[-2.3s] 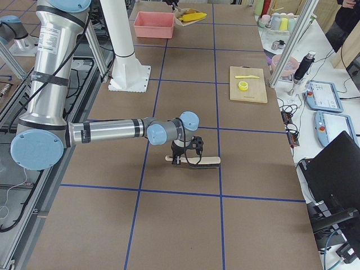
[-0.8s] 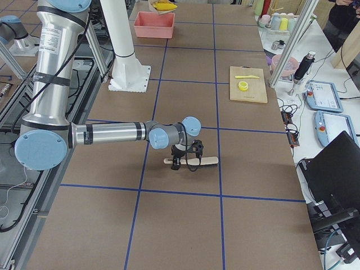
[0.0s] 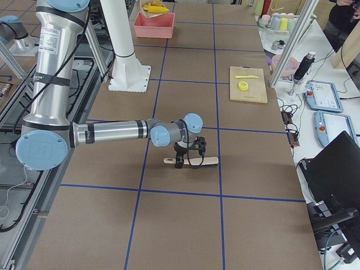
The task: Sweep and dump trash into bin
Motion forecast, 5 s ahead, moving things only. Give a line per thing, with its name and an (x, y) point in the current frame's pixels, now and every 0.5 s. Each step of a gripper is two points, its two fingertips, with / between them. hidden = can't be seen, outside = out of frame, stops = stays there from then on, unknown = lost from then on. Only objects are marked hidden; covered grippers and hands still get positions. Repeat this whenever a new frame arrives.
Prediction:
beige dustpan: (153, 8) (151, 8) (149, 8) (148, 8) (148, 7) (147, 6) (148, 6) (152, 6) (157, 6) (162, 6) (169, 12)
yellow corn cob: (156, 9) (153, 11) (151, 12) (148, 13) hidden hidden hidden hidden hidden hidden hidden
yellow-brown potato: (157, 4) (157, 5) (157, 7) (157, 10) (159, 16) (161, 22) (167, 24) stops
robot's right gripper: (176, 151)/(176, 166) (178, 150)/(178, 165) (180, 149)/(180, 164) (182, 147)/(182, 162) (184, 144)/(185, 159) (188, 140)/(189, 155) (199, 141)/(199, 157) (207, 146)/(208, 164) (205, 153)/(203, 171) (201, 161)/(199, 179) (201, 167)/(199, 186)

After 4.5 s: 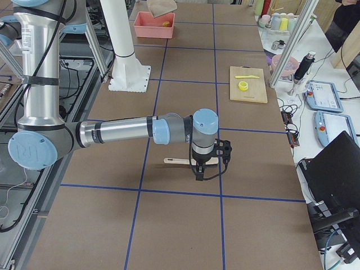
beige dustpan: (161, 6) (168, 12) (175, 17) (182, 25) (189, 37) (195, 50) (198, 56) (197, 59) stops
robot's left gripper: outside outside (166, 2)/(166, 2) (175, 13)/(175, 13) (185, 27)/(185, 27) (196, 40)/(196, 40) (201, 46)/(201, 46) (199, 49)/(199, 49) (203, 47)/(194, 46) (204, 28)/(193, 29) (212, 11)/(204, 14)
robot's right gripper: (201, 160)/(199, 178) (201, 168)/(199, 186) (203, 161)/(201, 180) (203, 161)/(201, 180) (202, 162)/(200, 181) (202, 163)/(199, 182) stops

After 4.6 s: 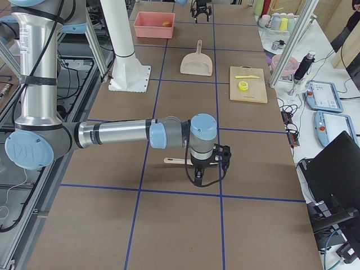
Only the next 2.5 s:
robot's left gripper: (206, 23)/(196, 25) (212, 8)/(205, 12) (208, 4)/(207, 8) (204, 0)/(205, 5) stops

